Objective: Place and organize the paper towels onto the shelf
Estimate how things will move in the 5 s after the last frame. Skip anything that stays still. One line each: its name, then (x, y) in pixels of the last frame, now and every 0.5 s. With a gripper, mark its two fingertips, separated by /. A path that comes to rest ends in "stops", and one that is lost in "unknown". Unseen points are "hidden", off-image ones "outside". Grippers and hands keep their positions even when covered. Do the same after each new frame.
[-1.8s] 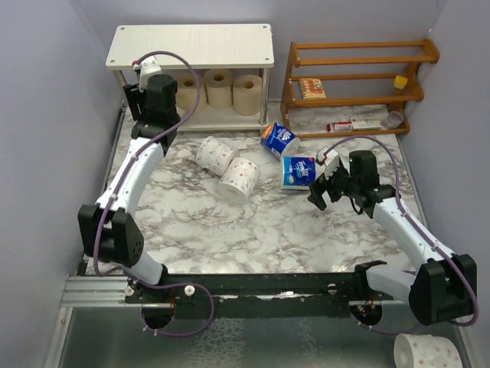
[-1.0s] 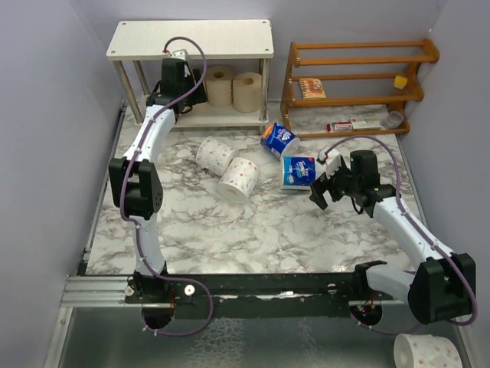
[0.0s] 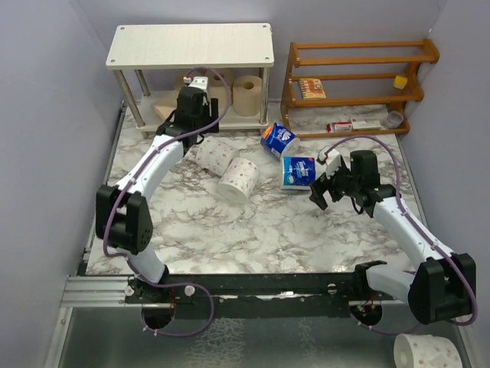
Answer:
robot's left gripper: (193, 120)/(213, 121) (173, 126)/(189, 122) (157, 126)/(170, 119) (156, 130)/(167, 122) (168, 115)/(179, 108) (164, 117)/(177, 111) (169, 113)/(177, 109) (178, 108)/(179, 107) (176, 105)/(177, 106) (191, 118)/(191, 118) (189, 120)/(189, 121)

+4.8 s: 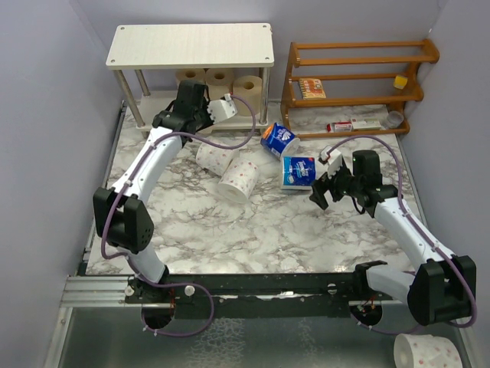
brown paper roll: (181, 112) (171, 116) (159, 107) stops
blue Tempo wrapped roll: (298, 173) (298, 173) (298, 173) (298, 173) (298, 173) (298, 173) (298, 173) (295, 172) (290, 171) (285, 170) (281, 133)
robot's left gripper: (193, 117)/(193, 118) (171, 120)/(171, 121) (160, 110)/(161, 111) (150, 91)/(159, 116) (195, 109)/(210, 137) (197, 163)/(222, 179) (193, 165)/(221, 175) (190, 164)/(218, 173) (191, 167)/(218, 176) stops
robot's right gripper: (310, 197)/(326, 180) (310, 195)/(327, 176) (309, 197)/(324, 179) (308, 198)/(323, 180) (309, 196)/(325, 178) (313, 181)/(333, 166) (305, 189)/(322, 178) (298, 182)/(308, 176) (295, 175)/(306, 166) (295, 175)/(297, 174) (304, 132)/(305, 130)

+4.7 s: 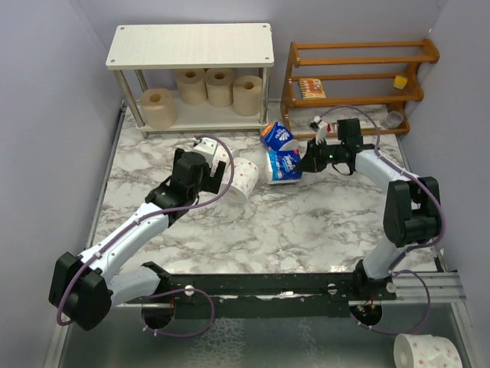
blue Tempo wrapped roll: (284, 166) (279, 110) (275, 54) (270, 10) (262, 18) (255, 25) (251, 31) (252, 32) (250, 36) stops
robot's left gripper: (189, 167)/(216, 175) (188, 169)/(215, 177) (185, 169)/(212, 176) (182, 168)/(209, 175) (181, 166)/(209, 173) (182, 166)/(209, 173) (182, 166)/(209, 173) (182, 166)/(209, 173) (182, 166)/(210, 173) (201, 165)/(228, 171) (222, 179)/(242, 197)
robot's right gripper: (295, 168)/(296, 167) (312, 102)/(313, 99) (289, 50)/(290, 46) (288, 14)/(289, 10) (258, 38)/(259, 35) (259, 36)/(259, 33) (264, 40)/(264, 38) (268, 34)/(269, 22) (271, 27)/outside (297, 90)/(309, 59) (308, 185)/(319, 155)

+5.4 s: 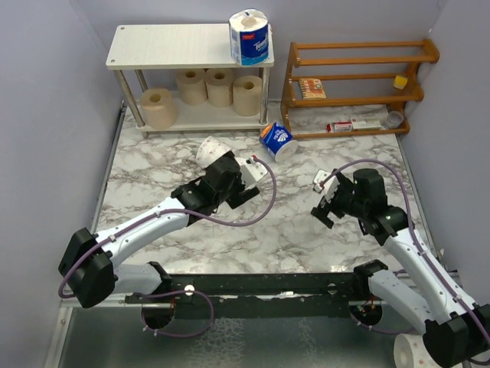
white dotted paper roll: (239, 179) (239, 179) (240, 178) (242, 177) (242, 172) (236, 149) (216, 109) (186, 58) (147, 39) (117, 31) (117, 26)
robot's left gripper: (225, 167)/(241, 190) (229, 173)/(238, 196) (230, 179)/(236, 196) (236, 183)/(237, 184) (244, 181)/(245, 182) (239, 156)/(241, 156) (224, 134)/(225, 133) (192, 67)/(192, 65) (141, 48)/(141, 46) (125, 36)/(124, 35) (132, 29)/(125, 20)

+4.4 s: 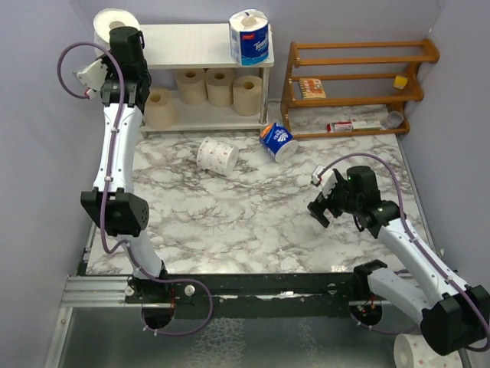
white dotted paper roll: (117, 32) (117, 27) stops
white dotted paper roll: (217, 156) (217, 156) (217, 156) (217, 156) (217, 156) (217, 156) (217, 156) (217, 156) (217, 156) (221, 143) (224, 130)
robot's left gripper: (124, 41)/(124, 40) (130, 26)/(129, 25) (135, 32)/(113, 4) (122, 49)/(125, 20) (198, 130)/(219, 125) (226, 153)/(250, 166) (227, 151)/(243, 169) (221, 145)/(236, 158) (225, 151)/(238, 163) (231, 155)/(232, 155) (234, 146)/(234, 146)
robot's right gripper: (311, 213)/(326, 190) (311, 215)/(326, 193) (312, 216)/(327, 194) (311, 217)/(327, 195) (311, 217)/(327, 195) (311, 219)/(326, 198) (311, 220)/(326, 199) stops

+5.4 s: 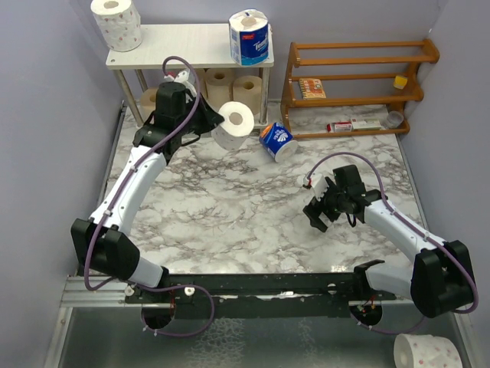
white dotted paper roll: (233, 126) (202, 79) (177, 41) (173, 38) (162, 32) (150, 26) stops
robot's left gripper: (220, 118)/(221, 117) (197, 78)/(197, 77) (158, 46)/(158, 45) (165, 42)/(166, 41) (158, 30)/(158, 29) (149, 37)/(158, 4) (147, 71)/(171, 53) (186, 140)/(214, 144) (174, 139)/(204, 139) (170, 141)/(199, 140) (169, 140)/(198, 139)
robot's right gripper: (311, 224)/(325, 203) (311, 224)/(325, 203) (311, 225)/(325, 204) (312, 226)/(325, 205) (312, 226)/(325, 206) (312, 227)/(326, 207) (313, 226)/(327, 206) (305, 193)/(322, 174) (288, 145)/(301, 123) (284, 141)/(295, 118) (283, 151)/(292, 133)

